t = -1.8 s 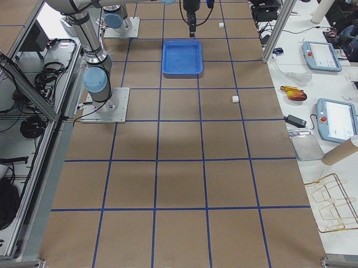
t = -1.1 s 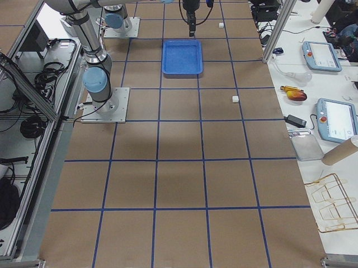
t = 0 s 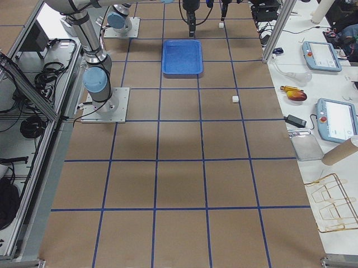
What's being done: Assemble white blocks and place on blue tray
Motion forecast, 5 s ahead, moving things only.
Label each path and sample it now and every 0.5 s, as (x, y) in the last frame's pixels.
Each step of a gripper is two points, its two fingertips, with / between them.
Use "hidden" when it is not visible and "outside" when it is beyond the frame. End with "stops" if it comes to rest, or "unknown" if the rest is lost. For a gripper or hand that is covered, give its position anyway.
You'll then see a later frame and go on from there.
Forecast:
white block: (221, 25) (221, 25) (221, 25) (221, 25) (221, 25) (219, 27) (207, 35) (196, 44) (185, 52) (184, 54) (184, 56)
right gripper: (191, 37)/(191, 34) (202, 54)/(205, 51) (214, 71)/(218, 69) (225, 89)/(232, 86) (229, 89)/(235, 88) (233, 89)/(237, 88) (233, 92)/(237, 91) (233, 95)/(238, 95) (233, 98)/(238, 98) stops
left gripper: (223, 21)/(223, 18) (222, 23)/(222, 20) (222, 25)/(222, 22) (222, 27)/(221, 23) (221, 27)/(221, 24) (219, 28)/(219, 26) (207, 37)/(207, 34) (196, 45)/(196, 42) (185, 53)/(185, 50) (184, 56)/(184, 53) (184, 57)/(184, 55)

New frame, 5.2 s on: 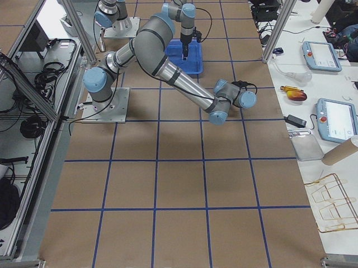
right gripper: (233, 99)/(238, 99) (232, 90)/(236, 90) (230, 81)/(235, 81) (211, 65)/(216, 65) (196, 55)/(201, 55) (190, 57)/(194, 57) (183, 59)/(188, 59) (183, 60)/(188, 60) (183, 60)/(188, 60) (186, 60)/(190, 59) (188, 59)/(193, 58)
left gripper: (185, 58)/(185, 55) (187, 54)/(187, 51) (189, 50)/(189, 47) (188, 50)/(188, 47) stops

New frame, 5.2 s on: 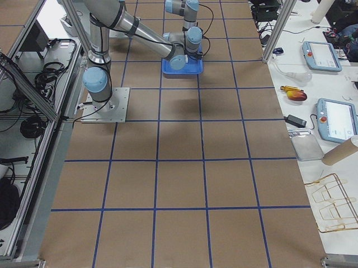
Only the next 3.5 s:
right gripper: (189, 59)/(194, 58) (191, 54)/(192, 52) (192, 49)/(191, 46) (193, 44)/(189, 41) (192, 41)/(189, 38) (190, 38)/(190, 35) stops
left gripper: (186, 52)/(186, 49) (185, 44)/(185, 41) (183, 37)/(183, 34) (182, 31)/(182, 28) outside outside outside outside

